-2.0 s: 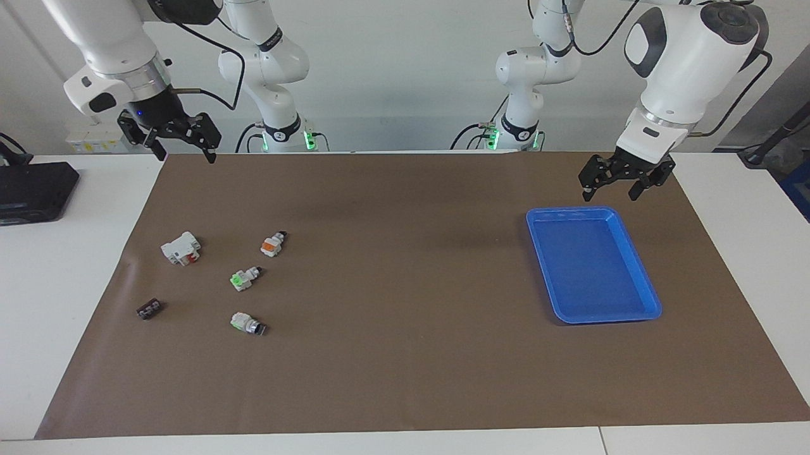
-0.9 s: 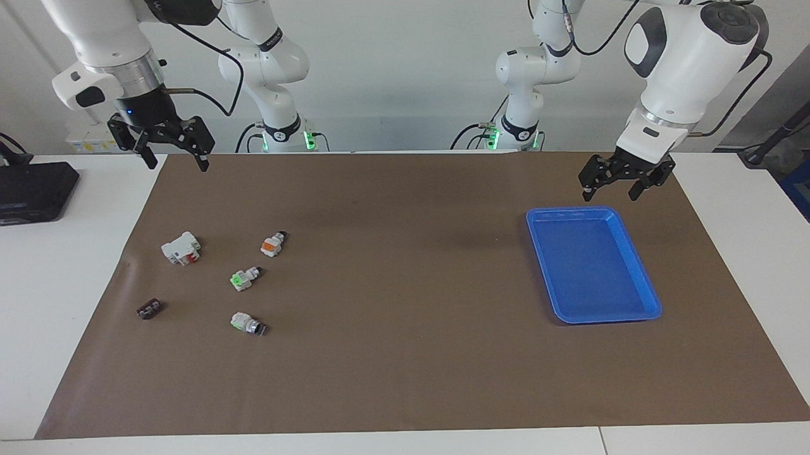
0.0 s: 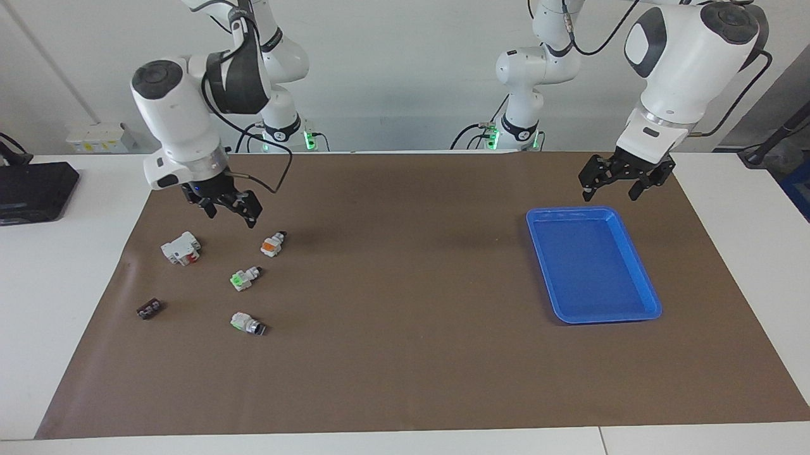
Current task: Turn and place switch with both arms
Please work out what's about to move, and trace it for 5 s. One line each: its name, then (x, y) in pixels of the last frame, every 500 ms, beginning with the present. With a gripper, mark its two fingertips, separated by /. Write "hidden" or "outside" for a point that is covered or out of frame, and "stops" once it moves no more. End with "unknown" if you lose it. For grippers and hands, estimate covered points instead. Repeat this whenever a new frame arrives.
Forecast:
white switch with orange block and black knob: (272, 244) (272, 244) (272, 245) (275, 246) (278, 248) (288, 240) (350, 193) (412, 155) (439, 151) (466, 143) (476, 139)
robot's left gripper: (588, 198)/(631, 196) (588, 198)/(631, 196) (588, 198)/(631, 196) (588, 198)/(631, 196) (588, 198)/(631, 196) (588, 198)/(631, 196) (588, 198)/(631, 196) (586, 198)/(629, 196) (564, 187)/(598, 194) (546, 166)/(572, 185) (517, 130)/(539, 154)
robot's right gripper: (215, 216)/(252, 225) (256, 236)/(282, 253) (260, 240)/(284, 257) (262, 241)/(285, 258) (273, 249)/(282, 257) (291, 235)/(297, 246) (359, 185)/(362, 197) (415, 148)/(416, 162) (445, 151)/(444, 166) (466, 146)/(465, 160) (472, 142)/(472, 156)

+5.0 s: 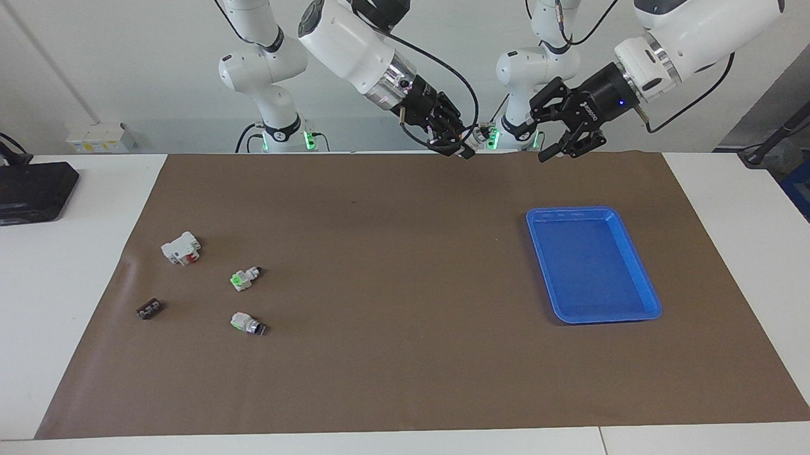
robot's left gripper: (519, 135)/(540, 158) (517, 94)/(533, 115) (495, 119)/(513, 139) (492, 122)/(509, 140) (482, 121)/(497, 137) (479, 123)/(492, 137) (480, 126)/(490, 136) (481, 126)/(493, 138) (481, 128)/(490, 136) stops

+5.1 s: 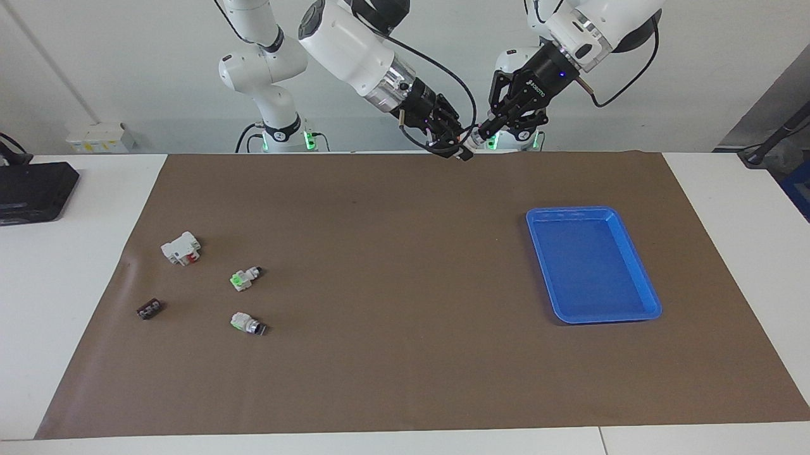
white switch with orange block and black knob: (473, 140) (472, 142) (470, 142) (469, 142) (468, 142) (469, 143) (484, 155) (552, 184) (612, 213) (611, 241) (616, 244)
robot's left gripper: (483, 132)/(487, 135) (481, 133)/(484, 134) (481, 133)/(483, 133) (482, 134)/(482, 131) (482, 134)/(482, 131) (479, 133)/(478, 131) (506, 149)/(506, 147) (589, 175)/(589, 173) (623, 203)/(625, 202) (619, 234)/(622, 234) (628, 236)/(632, 236)
robot's right gripper: (470, 144)/(470, 157) (468, 144)/(468, 157) (467, 144)/(467, 157) (466, 143)/(466, 157) (466, 143)/(466, 157) (465, 135)/(465, 160) (455, 129)/(457, 159) (396, 144)/(411, 165) (304, 178)/(335, 191) (223, 190)/(265, 198) (195, 169)/(239, 178)

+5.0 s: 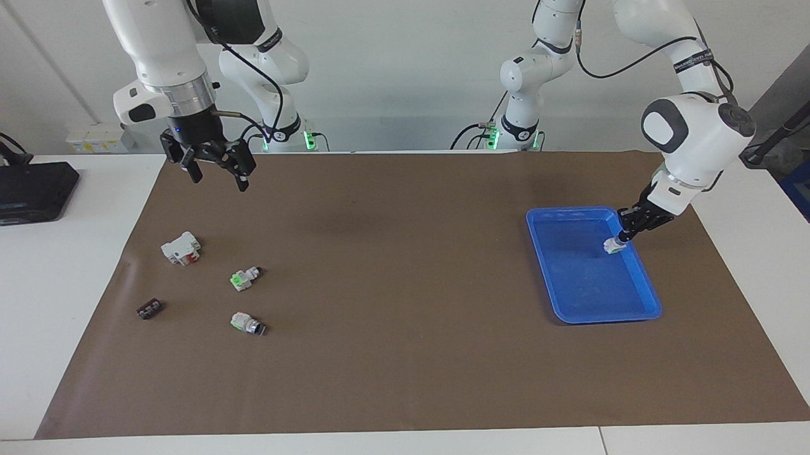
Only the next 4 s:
robot's left gripper: (628, 236)/(632, 236) (614, 241)/(636, 243) (579, 230)/(604, 234) (614, 205)/(640, 206) (619, 188)/(660, 188) (617, 196)/(661, 196) (626, 196)/(669, 194) stops
robot's right gripper: (195, 170)/(239, 178) (184, 173)/(226, 183) (174, 172)/(217, 181) (169, 171)/(213, 178) (173, 163)/(217, 169) stops

